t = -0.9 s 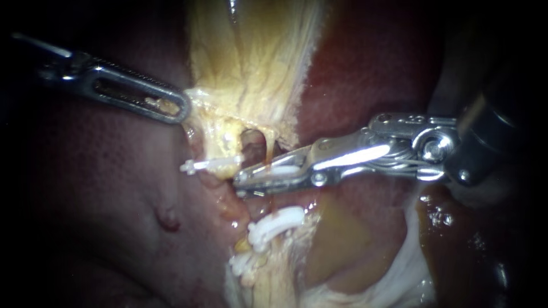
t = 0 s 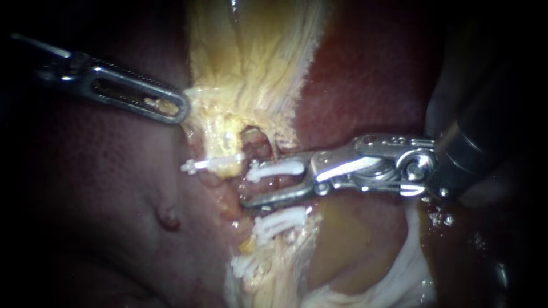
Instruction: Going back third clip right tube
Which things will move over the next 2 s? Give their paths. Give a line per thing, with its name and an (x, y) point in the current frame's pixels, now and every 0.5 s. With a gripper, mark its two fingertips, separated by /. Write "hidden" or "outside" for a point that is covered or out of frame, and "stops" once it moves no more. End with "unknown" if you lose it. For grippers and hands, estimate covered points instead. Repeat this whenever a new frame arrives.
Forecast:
white surgical clip: (276, 169) (271, 168) (270, 168) (280, 169) (290, 169)
yellow gallbladder with clipped duct: (250, 73) (248, 73) (248, 73) (257, 75) (265, 77)
left gripper: (188, 106)/(186, 112) (188, 106)/(185, 112) (187, 106)/(184, 112) (213, 118)/(210, 124) (240, 129)/(236, 135)
right gripper: (251, 165)/(243, 204) (274, 145)/(271, 196) (331, 142)/(331, 194) (337, 142)/(337, 195) (342, 141)/(343, 195)

